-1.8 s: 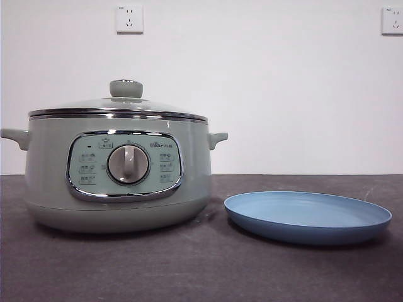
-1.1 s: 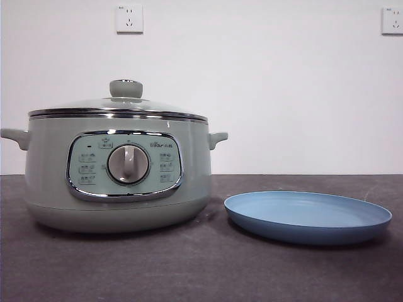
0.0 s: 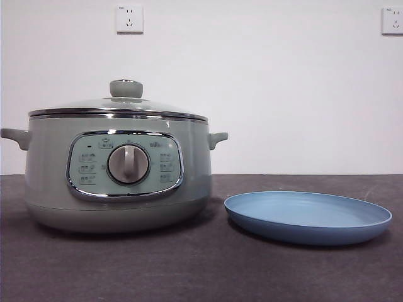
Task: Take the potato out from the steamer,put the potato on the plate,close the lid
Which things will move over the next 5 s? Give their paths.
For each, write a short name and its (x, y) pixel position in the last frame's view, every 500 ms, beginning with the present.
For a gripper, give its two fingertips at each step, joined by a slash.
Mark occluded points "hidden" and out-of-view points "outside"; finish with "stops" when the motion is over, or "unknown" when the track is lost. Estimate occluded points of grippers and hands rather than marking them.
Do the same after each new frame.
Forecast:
left gripper: outside outside outside (85, 14)/(135, 0) (105, 76)/(158, 67) (110, 96)/(148, 95) (111, 94)/(142, 94) outside outside outside outside
right gripper: outside outside outside outside outside outside outside outside outside (144, 0)/(182, 15) (104, 107)/(152, 119)

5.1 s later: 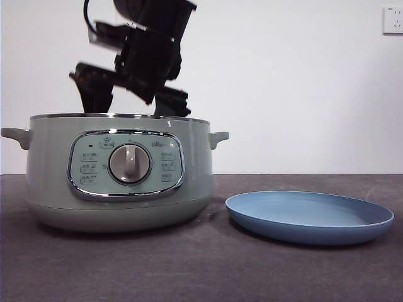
glass steamer lid: hidden hidden hidden hidden hidden hidden hidden (132, 42) (133, 63) (131, 96) (121, 105)
orange-brown potato: hidden (130, 130) hidden hidden (307, 190) (310, 203) stops
left gripper: outside outside outside outside outside outside outside (125, 21)/(152, 22) (127, 43)/(154, 44) (125, 84)/(152, 85) (114, 95)/(143, 96)
right gripper: (93, 140)/(144, 150) (117, 121)/(142, 120) outside outside (288, 180)/(320, 174) (286, 174)/(328, 172) (271, 95)/(326, 104) outside outside outside outside

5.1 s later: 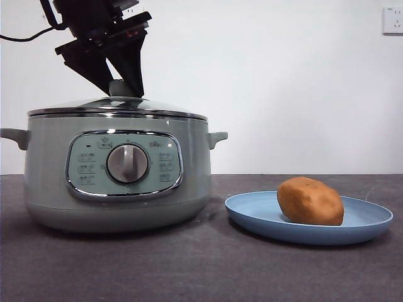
left gripper: (112, 96)/(141, 97) (113, 95)/(142, 96) (111, 77)/(149, 70) outside outside outside outside outside outside outside outside

